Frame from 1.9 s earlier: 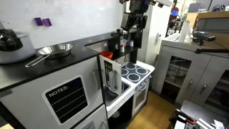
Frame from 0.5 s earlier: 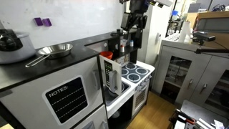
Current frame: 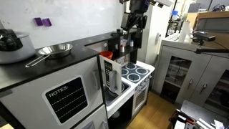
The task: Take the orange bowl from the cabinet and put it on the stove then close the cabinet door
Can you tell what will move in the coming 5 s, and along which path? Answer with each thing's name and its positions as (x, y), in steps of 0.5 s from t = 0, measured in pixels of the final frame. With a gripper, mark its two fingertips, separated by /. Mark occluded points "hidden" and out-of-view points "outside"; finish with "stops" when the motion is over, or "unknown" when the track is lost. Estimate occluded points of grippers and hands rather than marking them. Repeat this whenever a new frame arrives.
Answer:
black robot gripper: (126, 38)/(138, 38) (126, 38)/(138, 38) (126, 38)/(138, 38) (126, 41)/(139, 41) (126, 43)/(140, 44) (123, 45)/(137, 48) (118, 47)/(133, 53) (116, 49)/(130, 59) (115, 48)/(126, 60) (110, 49)/(119, 61) (105, 50)/(113, 62)

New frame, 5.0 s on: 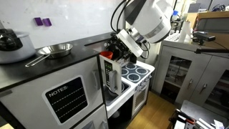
orange bowl: (106, 56) (106, 56) (106, 56) (106, 56) (105, 55) (104, 54) (105, 55) (109, 56) (116, 58) (123, 59) (129, 51)
black robot gripper: (105, 50)/(113, 62) (104, 50)/(113, 62) (104, 50)/(112, 62) (103, 51)/(111, 62) (105, 53)/(110, 61) (107, 56)/(109, 59) (110, 57)/(111, 59) (115, 58)/(116, 60) (122, 59)/(123, 61) (130, 59)/(131, 61) (135, 49)/(136, 51)

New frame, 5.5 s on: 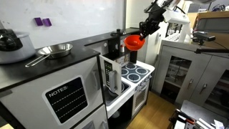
orange bowl: (135, 43) (137, 48) (137, 56) (133, 65) (127, 70) (129, 74) (132, 76) stops
black robot gripper: (140, 38)/(142, 39) (142, 42)/(144, 44) (141, 51)/(142, 52) (137, 60)/(138, 61) (131, 66)/(133, 68) (133, 70)/(135, 71) (136, 72)/(137, 74) (133, 72)/(140, 74) (136, 64)/(147, 68) (137, 50)/(150, 56) (134, 29)/(149, 37)

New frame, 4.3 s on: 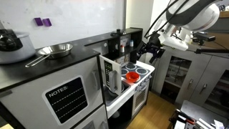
black robot gripper: (138, 57)/(150, 63) (135, 36)/(149, 43) (131, 17)/(147, 25) (117, 10)/(133, 16) (104, 20)/(120, 23) (100, 38)/(116, 37) (101, 47)/(116, 44) (101, 48)/(117, 44) (100, 48)/(117, 44) (100, 48)/(117, 44) (96, 51)/(115, 46)

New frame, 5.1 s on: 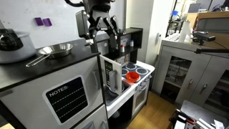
grey toy microwave door: (109, 73) (109, 73) (109, 73) (109, 73) (109, 73) (109, 73) (110, 72) (112, 67) (113, 63) (113, 60) (112, 58)
black robot gripper: (95, 52)/(114, 47) (99, 57)/(117, 50) (99, 66)/(118, 56) (99, 67)/(116, 56) (101, 69)/(115, 57) (105, 70)/(116, 58) (111, 69)/(123, 58) (116, 64)/(131, 57) (119, 59)/(135, 53) (120, 54)/(136, 50) (120, 51)/(136, 50)

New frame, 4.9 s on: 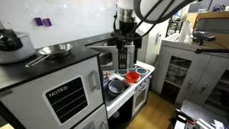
grey toy microwave door: (112, 58) (112, 57) (111, 56) (110, 56) (110, 56) (110, 56) (109, 55) (109, 54) (108, 54) (106, 53) (104, 52)
black robot gripper: (120, 51)/(136, 49) (119, 50)/(136, 50) (119, 50)/(135, 50) (118, 51)/(133, 51) (117, 50)/(132, 51) (117, 50)/(132, 51) (117, 50)/(131, 52) (116, 50)/(130, 52) (114, 48)/(127, 50) (111, 47)/(124, 49) (107, 46)/(121, 48)

